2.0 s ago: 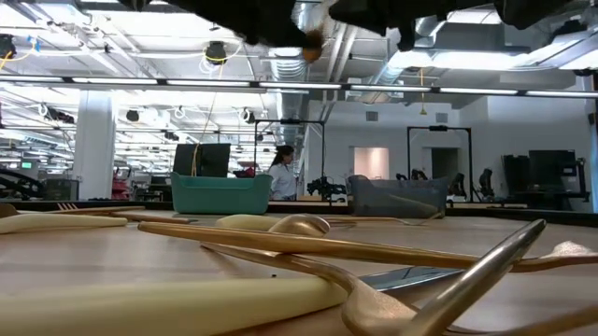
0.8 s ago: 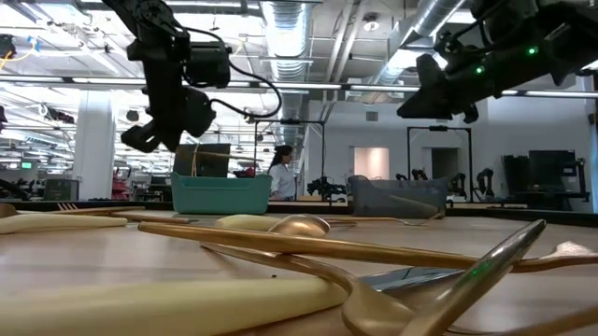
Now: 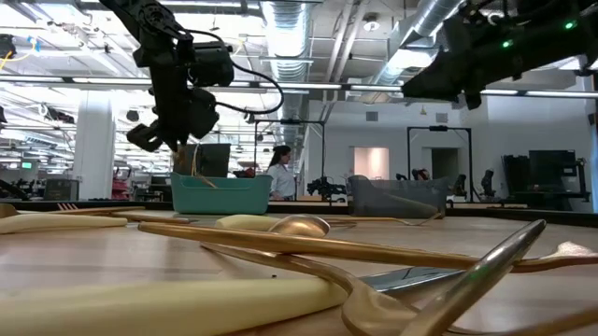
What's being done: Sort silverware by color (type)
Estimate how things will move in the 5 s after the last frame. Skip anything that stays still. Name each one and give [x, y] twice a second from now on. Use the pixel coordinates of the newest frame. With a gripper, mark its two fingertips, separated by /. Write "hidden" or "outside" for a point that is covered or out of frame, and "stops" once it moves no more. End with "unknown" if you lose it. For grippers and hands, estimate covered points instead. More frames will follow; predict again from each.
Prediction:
gold fork: [197, 173] [203, 191] stops
gold fork: [381, 220] [381, 220] [381, 220] [381, 220] [381, 220] [381, 220] [381, 220] [381, 220] [382, 220] [383, 220] [379, 205]
robot's left gripper: [182, 142]/[174, 149] [234, 133]/[243, 139] [294, 85]/[304, 84] [310, 71]/[317, 66] [340, 100]/[348, 93] [324, 75]/[333, 67] [310, 142]/[320, 141] [273, 163]/[286, 160] [276, 189]/[289, 188] [264, 139]/[277, 137] [273, 134]/[286, 131]
robot's right gripper: [402, 88]/[405, 92] [453, 141]/[455, 146] [496, 154]/[499, 162] [480, 155]/[484, 164] [560, 153]/[565, 157] [495, 175]/[504, 174] [342, 178]/[345, 183] [311, 141]/[313, 146] [339, 135]/[341, 141] [371, 219]/[377, 219] [390, 227]/[390, 227]

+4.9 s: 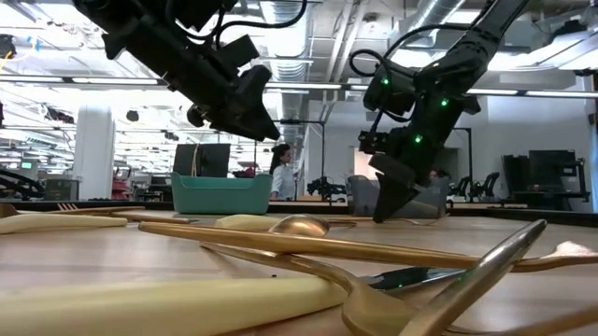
gold fork: [383, 220] [363, 159] [321, 89] [217, 169] [154, 217] [153, 217] [149, 217] [151, 217] [150, 219] [160, 135] [59, 77]
gold spoon: [64, 211] [64, 211] [64, 211] [60, 212] [58, 213] [56, 211] [56, 210] [61, 211] [46, 211] hidden hidden
cream-handled knife: [90, 222] [90, 222] [90, 222] [90, 222] [90, 222] [90, 222] [90, 222] [90, 222] [81, 223] [72, 224] [69, 224]
robot's left gripper: [264, 139]/[277, 138] [290, 137]/[303, 134] [313, 91]/[325, 82] [324, 75]/[325, 74] [267, 158]/[268, 158] [166, 214]/[162, 218] [175, 204]/[170, 206] [156, 217]/[145, 222] [162, 227]/[159, 229] [198, 122]/[198, 122] [34, 73]/[35, 73]
robot's right gripper: [390, 233]/[391, 232] [349, 149]/[349, 150] [324, 108]/[324, 108] [317, 101]/[317, 101] [340, 169]/[345, 172] [341, 163]/[346, 167] [345, 167]/[349, 170] stops

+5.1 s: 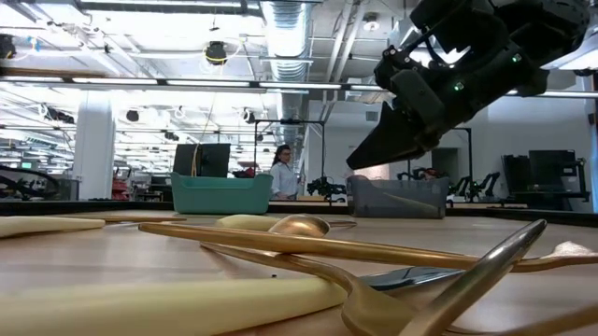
gold fork: [23, 72] [3, 115] hidden hidden hidden hidden hidden hidden hidden hidden hidden
gold fork: [114, 218] [114, 218] [114, 218] [114, 218] [114, 218] [114, 218] [114, 218] [120, 190] [127, 155] [86, 77] [15, 42]
robot's left gripper: outside outside outside outside [106, 127]/[103, 133] [166, 180]/[163, 184] [178, 197]/[174, 199] [166, 220]/[161, 225] [163, 216]/[162, 216] [171, 46]/[171, 46] [80, 35]/[80, 35]
robot's right gripper: [347, 162]/[350, 165] [342, 156]/[345, 159] [343, 156]/[345, 159] [345, 143]/[348, 147] [381, 100]/[381, 105] [415, 94]/[415, 99] [414, 133]/[414, 135] [414, 136]/[414, 138] [413, 136]/[414, 138] [412, 127]/[412, 131] [409, 125]/[410, 129]

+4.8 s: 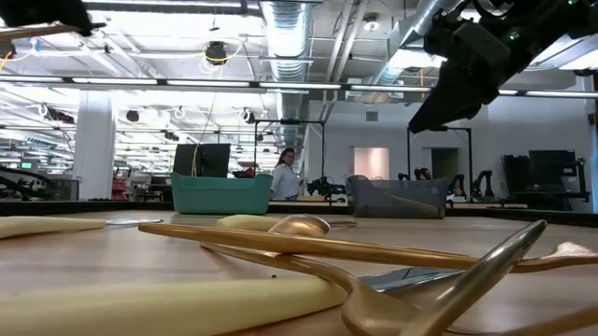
gold fork: [23, 34] [3, 55] [3, 128] stops
cream-handled knife: [262, 223] [262, 223] [262, 223] [262, 223] [262, 223] [262, 223] [255, 223] [266, 202] [301, 154] [338, 50] [345, 40]
gold spoon: [310, 226] [310, 226] [310, 226] [310, 226] [310, 226] [310, 226] [325, 226] [336, 227] stops
robot's left gripper: [92, 34]/[92, 33] [29, 55]/[29, 55] outside [71, 93]/[74, 88] [235, 134]/[237, 129] [271, 194]/[274, 195] [273, 237]/[275, 238] [264, 243]/[266, 245] [305, 154]/[309, 154] [348, 44]/[348, 38] outside
robot's right gripper: [411, 126]/[411, 130] [409, 125]/[410, 129] [405, 121]/[406, 125] [403, 119]/[404, 124] [413, 125]/[414, 130] [414, 132]/[415, 137] [409, 131]/[411, 136] [401, 118]/[406, 124] [398, 100]/[404, 107] [353, 34]/[358, 53] outside

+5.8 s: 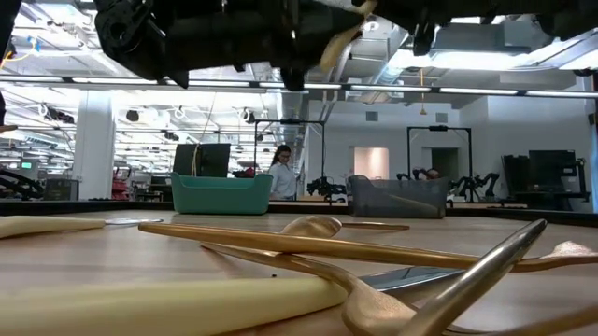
cream-handled knife: [357, 24] [379, 82] [402, 140] [399, 160] [396, 180] [394, 196] stops
cream-handled knife: [69, 224] [69, 224] [69, 224] [69, 224] [69, 224] [71, 224] [79, 224] [87, 223] [101, 219] [142, 198] [182, 178]
robot's left gripper: [361, 35]/[362, 23] [338, 127]/[352, 111] [335, 135]/[348, 122] [329, 141]/[343, 130] [185, 184]/[198, 183] [94, 199]/[105, 204] [101, 222]/[107, 226] [141, 214]/[141, 214] [138, 205]/[138, 205] [118, 232]/[123, 235] [191, 190]/[192, 190]
robot's right gripper: outside [376, 89]/[378, 89] [391, 147]/[394, 145] [392, 164]/[400, 158] [373, 132]/[383, 136] [381, 98]/[387, 110] [382, 97]/[387, 109] [381, 95]/[387, 107] stops

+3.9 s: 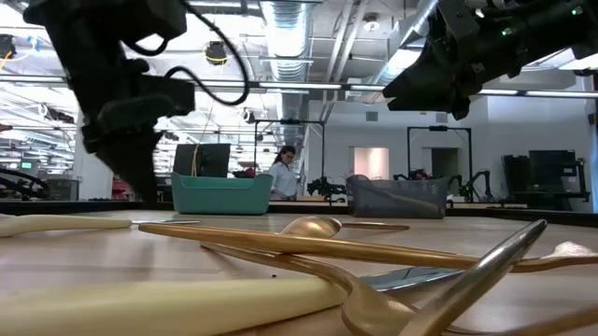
cream-handled knife: [93, 223] [134, 202] [174, 182] [280, 89] [345, 25] [353, 42] [386, 96] [396, 142] [392, 185] [391, 193] [391, 193]
cream-handled knife: [9, 217] [12, 217] [16, 217] [22, 217] stops
robot's left gripper: [151, 202]/[151, 202] [124, 227]/[129, 230] [154, 218]/[155, 218] [325, 31]/[326, 29] outside outside [328, 90]/[335, 86] [276, 143]/[283, 143] [241, 153]/[248, 155] [124, 152]/[132, 154] [38, 201]/[43, 209]
robot's right gripper: [383, 94]/[388, 106] [384, 92]/[389, 105] [384, 90]/[389, 105] [360, 80]/[362, 97] [359, 9]/[354, 32] [348, 31]/[347, 40] [375, 118]/[377, 119] [399, 152]/[402, 150] [395, 167]/[408, 160] [365, 128]/[378, 134] [375, 96]/[382, 109]

